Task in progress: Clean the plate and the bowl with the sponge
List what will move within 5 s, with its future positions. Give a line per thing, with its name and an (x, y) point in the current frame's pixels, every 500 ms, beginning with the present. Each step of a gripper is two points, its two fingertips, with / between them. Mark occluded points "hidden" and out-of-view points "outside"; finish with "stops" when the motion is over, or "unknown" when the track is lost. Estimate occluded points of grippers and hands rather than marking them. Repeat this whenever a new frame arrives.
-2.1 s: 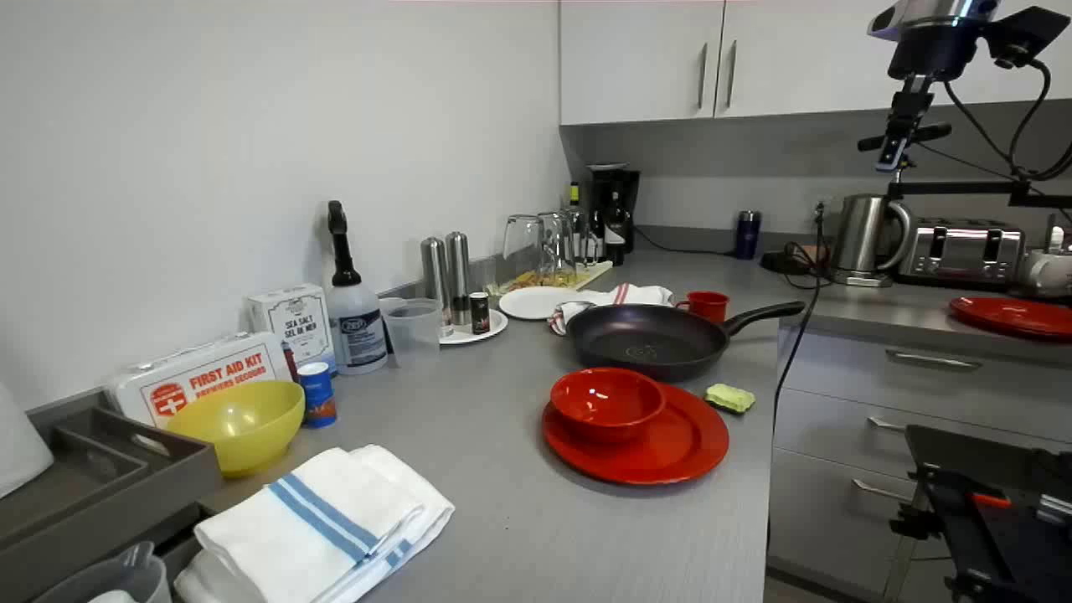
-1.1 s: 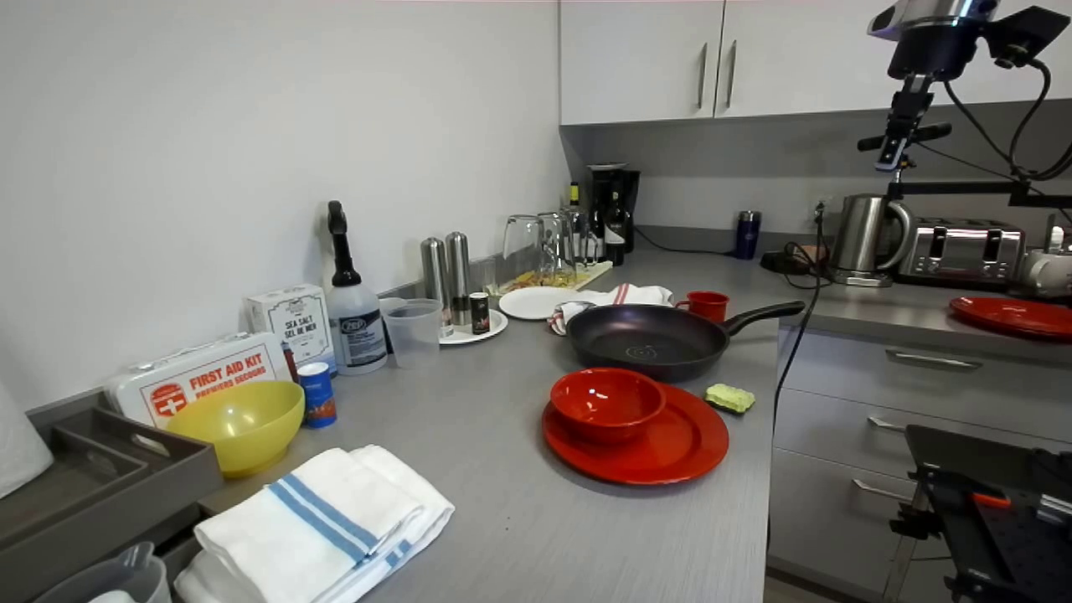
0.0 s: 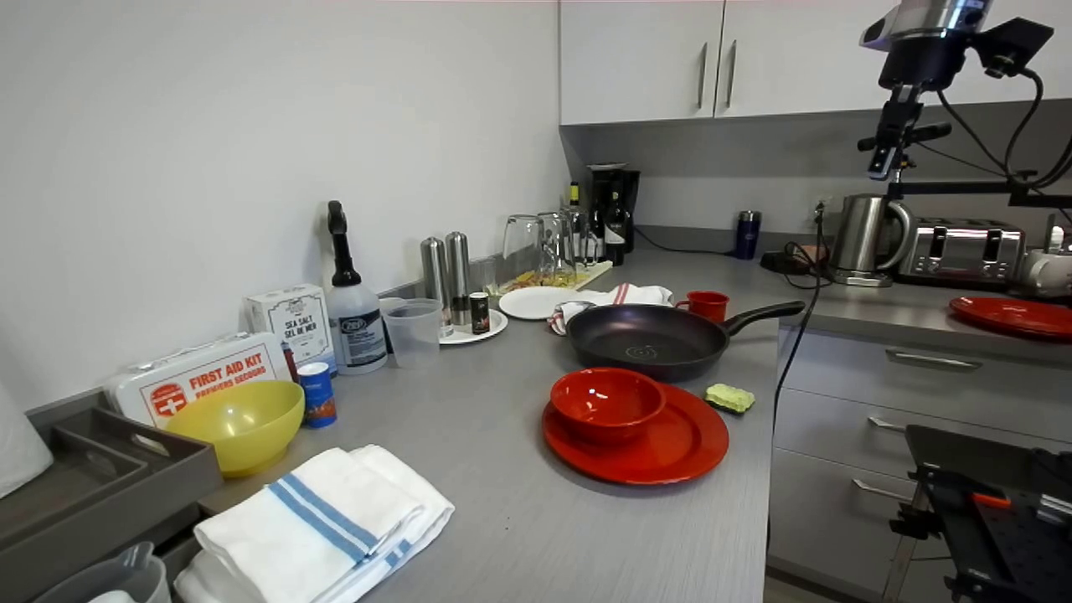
gripper: (876, 180)/(870, 179) (839, 232)/(822, 237) (828, 271)/(810, 284) (821, 310)/(796, 326) (778, 337)/(746, 351) (757, 349)/(722, 362) (759, 361)/(727, 377) (766, 368)/(739, 386) (773, 380)/(750, 401) (769, 384)/(747, 405) (752, 384)/(729, 405)

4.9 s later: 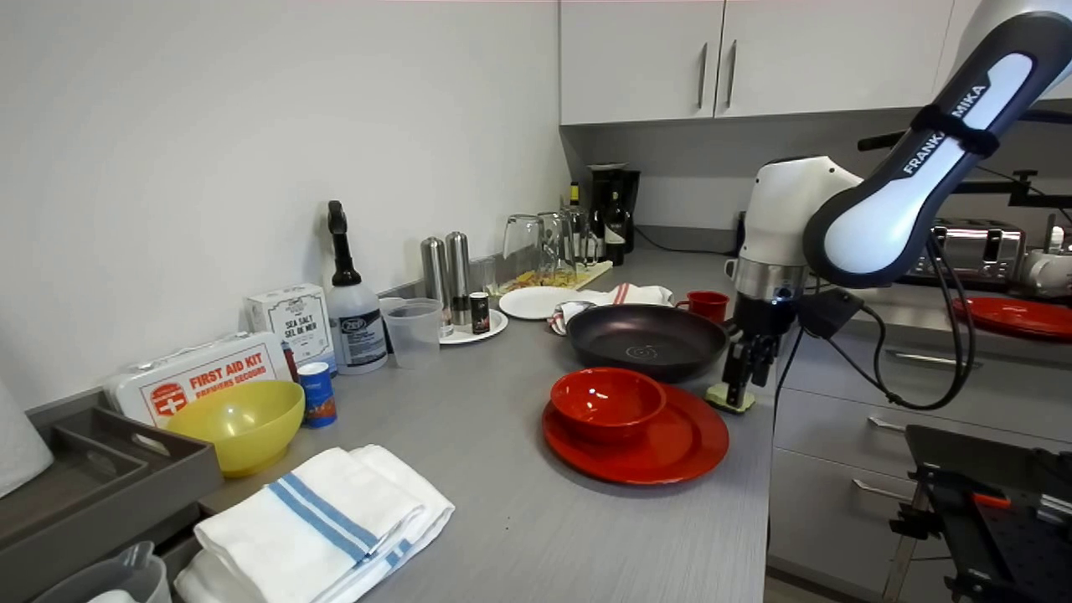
yellow-green sponge: (729, 399) (729, 399) (729, 399) (729, 399) (725, 379) (719, 349) (735, 307) (737, 308) (734, 319) (731, 336) (730, 357)
gripper: (755, 385)/(732, 406) (744, 385)/(720, 406) (746, 388)/(722, 409) (740, 398)/(727, 410) (737, 396)/(724, 407) (729, 352)/(716, 361) (744, 309)/(732, 316) (747, 309)/(737, 317) (746, 313)/(737, 321) (741, 335)/(732, 345) (741, 361)/(732, 373)

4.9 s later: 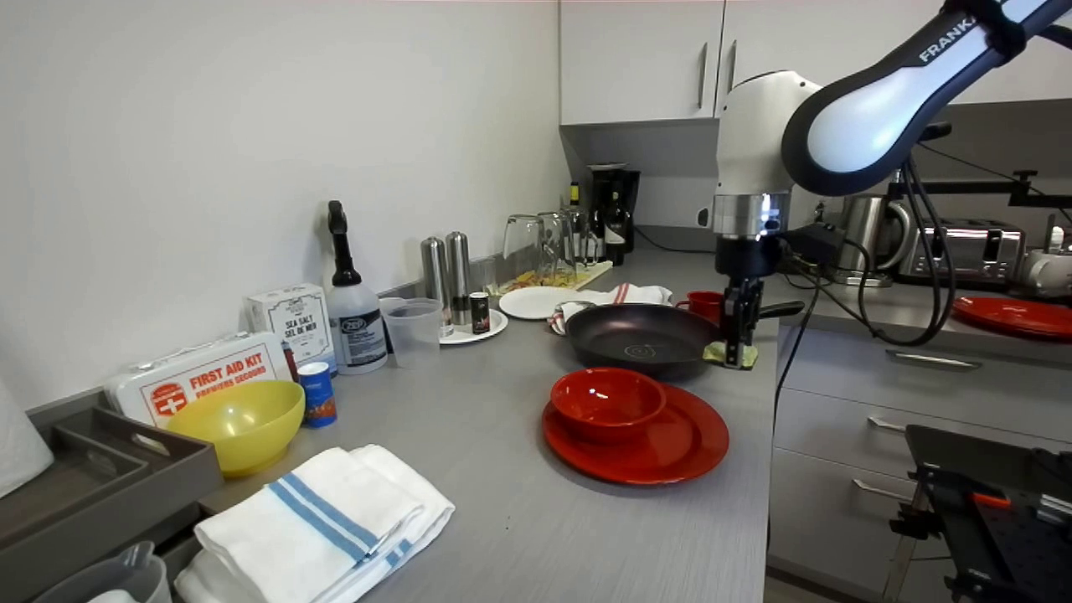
yellow-green sponge: (730, 355) (730, 363) (730, 372) (721, 381) (712, 391) (698, 411) (688, 409) (677, 401) (672, 409) (670, 431) (669, 437)
gripper: (740, 355)/(732, 367) (742, 369)/(734, 382) (742, 369)/(734, 382) (742, 370)/(734, 382) (722, 391)/(713, 405) (709, 410)/(700, 425) (694, 406)/(686, 421) (682, 396)/(675, 413) (679, 404)/(669, 421) (682, 430)/(668, 446) (684, 444)/(667, 457)

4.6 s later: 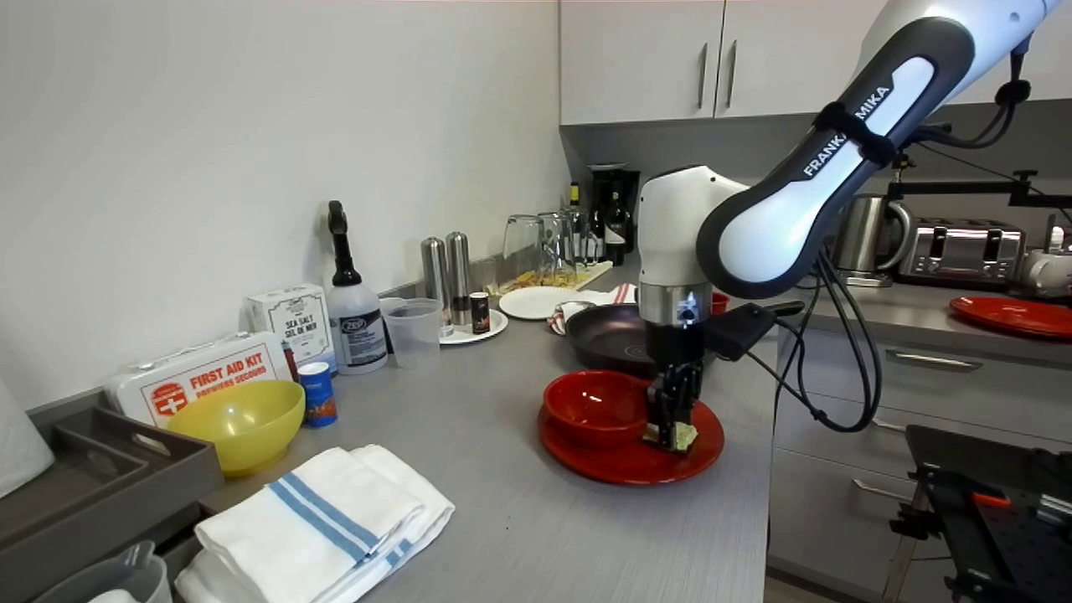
yellow-green sponge: (670, 435) (669, 437) (668, 439) (665, 437) (656, 422) (648, 407) (643, 400) (651, 418) (658, 433) (667, 440) (681, 438)
red bowl: (601, 409) (602, 408) (603, 406) (602, 404) (594, 396) (587, 389) (583, 385) (589, 392) (597, 400) (602, 405) (605, 407)
gripper: (682, 433)/(668, 448) (682, 446)/(665, 458) (676, 445)/(658, 455) (681, 436)/(665, 448) (662, 408)/(651, 425) (651, 392)/(643, 411) (649, 390)/(642, 410) (660, 408)/(651, 427) (669, 429)/(657, 447) (684, 445)/(672, 461) (693, 436)/(682, 450)

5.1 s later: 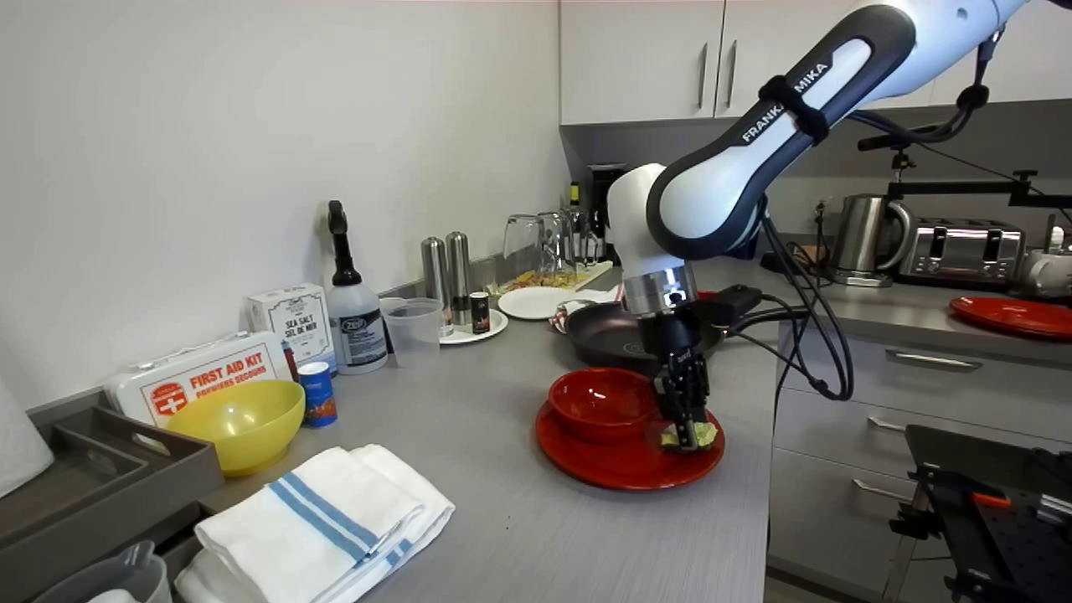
yellow-green sponge: (688, 435) (697, 426) (705, 417) (706, 407) (692, 395) (678, 385) (677, 383) (684, 391) (695, 405) stops
red plate: (630, 437) (640, 438) (650, 438) stops
red bowl: (605, 407) (613, 409) (621, 411) stops
gripper: (702, 434)/(691, 448) (719, 426)/(708, 439) (723, 416)/(714, 431) (718, 404)/(711, 420) (699, 393)/(692, 409) (683, 380)/(674, 396) (683, 379)/(673, 395) (691, 386)/(681, 402) (704, 404)/(696, 421) (707, 403)/(698, 420) (710, 396)/(701, 412)

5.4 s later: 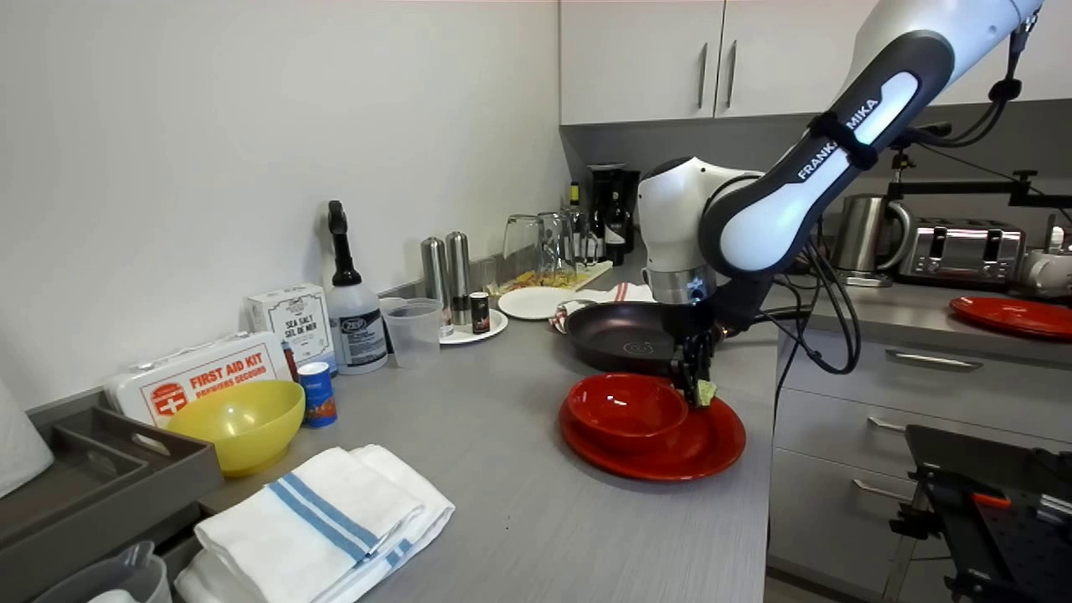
yellow-green sponge: (695, 392) (684, 385) (673, 377) (665, 372) (675, 384) (688, 393) (694, 391) (692, 385) (700, 394) (713, 402) (732, 411)
gripper: (703, 387)/(693, 404) (693, 382)/(683, 399) (680, 373)/(670, 391) (673, 368)/(662, 386) (684, 380)/(673, 398) (696, 390)/(687, 408) (703, 387)/(695, 404) (701, 378)/(693, 395) (710, 386)/(702, 404) (721, 395)/(714, 413) (744, 403)/(738, 421)

